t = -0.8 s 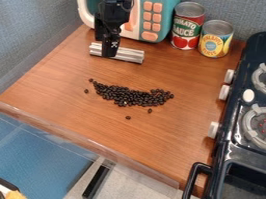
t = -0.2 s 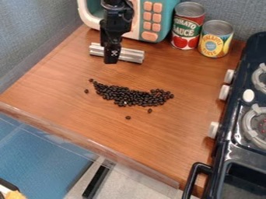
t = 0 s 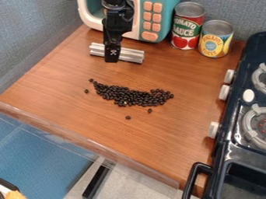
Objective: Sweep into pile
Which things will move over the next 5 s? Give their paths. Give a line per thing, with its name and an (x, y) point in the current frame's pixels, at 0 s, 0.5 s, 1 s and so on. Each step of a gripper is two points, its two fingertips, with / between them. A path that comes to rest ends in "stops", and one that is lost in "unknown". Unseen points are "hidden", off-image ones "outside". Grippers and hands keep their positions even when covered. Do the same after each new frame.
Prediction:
silver metal bar: (117, 53) (117, 53) (117, 53) (117, 53) (116, 54) (116, 54) (116, 50) (104, 42) (86, 36) (73, 36) (69, 40)
black robot gripper: (111, 62)/(109, 44) (113, 52)/(116, 36) (114, 47)/(119, 33) (112, 51)/(117, 39) (110, 55)/(116, 45) (110, 57)/(115, 48) (109, 52)/(112, 44) (97, 43)/(99, 35) (79, 37)/(79, 29) (67, 38)/(68, 29) (63, 42)/(68, 33)

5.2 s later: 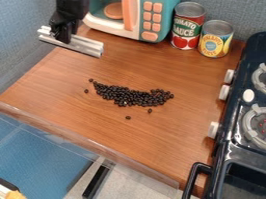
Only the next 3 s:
silver metal bar: (71, 42) (70, 48) (70, 55) (62, 59) (55, 62) (56, 68) (57, 74)
black robot gripper: (64, 42)/(71, 34) (63, 48)/(73, 41) (63, 53)/(74, 48) (55, 56)/(67, 51) (46, 59)/(60, 54) (43, 67)/(61, 60) (40, 74)/(63, 66)

